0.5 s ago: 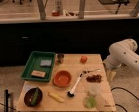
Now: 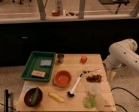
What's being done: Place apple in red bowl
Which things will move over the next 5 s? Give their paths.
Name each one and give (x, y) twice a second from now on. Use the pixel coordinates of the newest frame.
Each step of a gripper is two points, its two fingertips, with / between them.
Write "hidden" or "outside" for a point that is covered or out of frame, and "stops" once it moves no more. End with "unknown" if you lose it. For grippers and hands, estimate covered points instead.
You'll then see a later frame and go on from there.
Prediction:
robot's right gripper: (108, 80)/(104, 64) (108, 80)/(104, 64) (108, 80)/(104, 64) (101, 78)/(97, 63) (96, 76)/(93, 62) (94, 75)/(91, 61) (92, 73)/(89, 60) (90, 72)/(88, 60) (88, 71)/(87, 58) (87, 69)/(87, 57) (86, 68)/(87, 56)

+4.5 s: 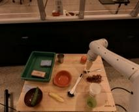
robot's right gripper: (87, 69)/(87, 57) (86, 68)/(87, 56) (86, 67)/(86, 56) (86, 66)/(87, 55) (86, 66)/(87, 55) (85, 66)/(87, 55) (85, 65)/(86, 55) (85, 65)/(87, 56) (86, 66)/(87, 56) (85, 66)/(85, 56) (84, 64)/(84, 59)

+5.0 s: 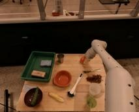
red apple: (84, 59) (82, 60) (80, 61) (78, 62) (77, 63) (75, 64) (73, 65) (72, 66) (70, 67) (68, 68) (66, 69)
robot's right gripper: (84, 64)/(84, 59) (84, 62)/(84, 61) (83, 60)/(83, 60) (83, 59)/(83, 58) (82, 59)/(82, 59) (80, 60)/(79, 59) (76, 61)/(76, 61) (72, 63)/(72, 62) (69, 65)/(69, 64) (68, 67)/(67, 66) (66, 69)/(65, 68)

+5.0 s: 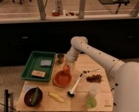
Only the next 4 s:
red apple: (66, 69) (66, 70) (65, 70) (64, 71) (64, 72) (63, 73) (62, 74) (61, 74) (61, 75)
robot's right gripper: (66, 69)/(65, 68) (65, 70)/(64, 70) (64, 72)/(63, 71) (63, 73)/(62, 73) (62, 75)/(61, 74) (61, 75)/(61, 75) (61, 76)/(60, 75) (62, 78)/(60, 75) (65, 80)/(57, 72)

